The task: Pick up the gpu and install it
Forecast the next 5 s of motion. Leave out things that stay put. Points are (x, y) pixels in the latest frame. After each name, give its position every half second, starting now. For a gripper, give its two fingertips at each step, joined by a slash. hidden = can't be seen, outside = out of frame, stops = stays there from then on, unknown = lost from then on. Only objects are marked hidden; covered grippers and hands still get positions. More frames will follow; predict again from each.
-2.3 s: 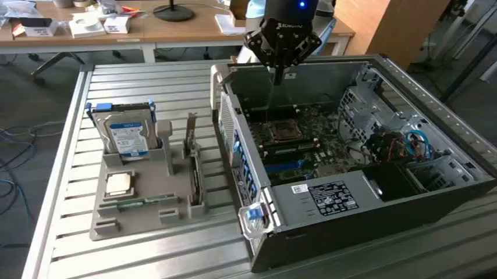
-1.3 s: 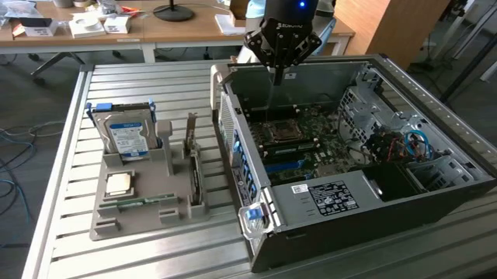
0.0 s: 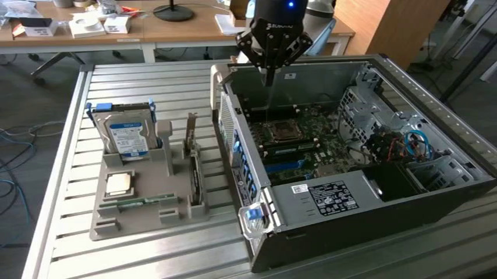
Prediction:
black two-finger gripper: (267, 86)/(271, 86) (261, 87)/(265, 87) (254, 87)/(258, 87) (246, 87)/(250, 87) (238, 88)/(241, 88) (229, 89)/(233, 89) (220, 90)/(224, 90) (211, 92)/(215, 92) (202, 93)/(206, 93) (195, 93)/(199, 93) (190, 94)/(195, 94)

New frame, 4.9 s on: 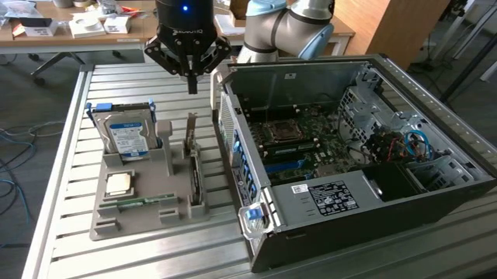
black two-finger gripper: (190, 94)/(195, 94) (190, 94)/(194, 94) (189, 95)/(193, 95) (186, 98)/(190, 98) (185, 101)/(190, 101) (185, 105)/(190, 105) (185, 109)/(190, 109) (185, 112)/(190, 112) (185, 115)/(190, 115) stops

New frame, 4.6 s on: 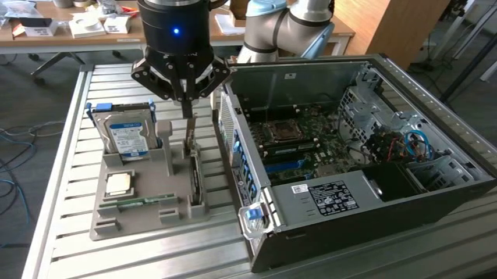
black two-finger gripper: (185, 118)/(190, 118) (185, 118)/(190, 118) (185, 118)/(190, 118) (182, 118)/(193, 118) (178, 119)/(197, 117) (178, 121)/(198, 120) (177, 124)/(198, 122) (177, 127)/(199, 125) (177, 129)/(200, 128) (177, 133)/(200, 132) (178, 137)/(200, 136)

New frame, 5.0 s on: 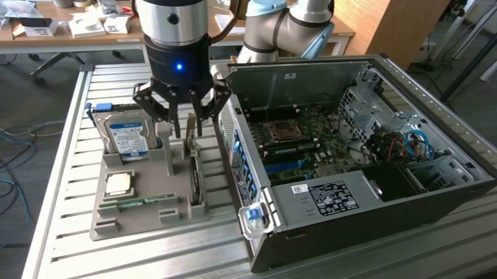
black two-finger gripper: (178, 137)/(200, 136) (178, 140)/(200, 139) (179, 144)/(200, 142) (179, 148)/(200, 146) (179, 151)/(200, 149) (180, 154)/(200, 153) (181, 157)/(200, 155) (181, 159)/(200, 157) stops

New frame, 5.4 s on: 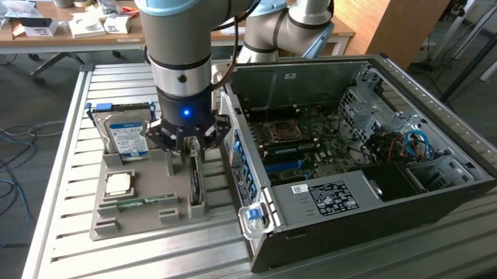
black two-finger gripper: (183, 163)/(203, 161) (184, 164)/(203, 163) (184, 165)/(203, 164) (185, 167)/(203, 165) (185, 169)/(204, 167) (185, 171)/(204, 169) (186, 173)/(204, 171) stops

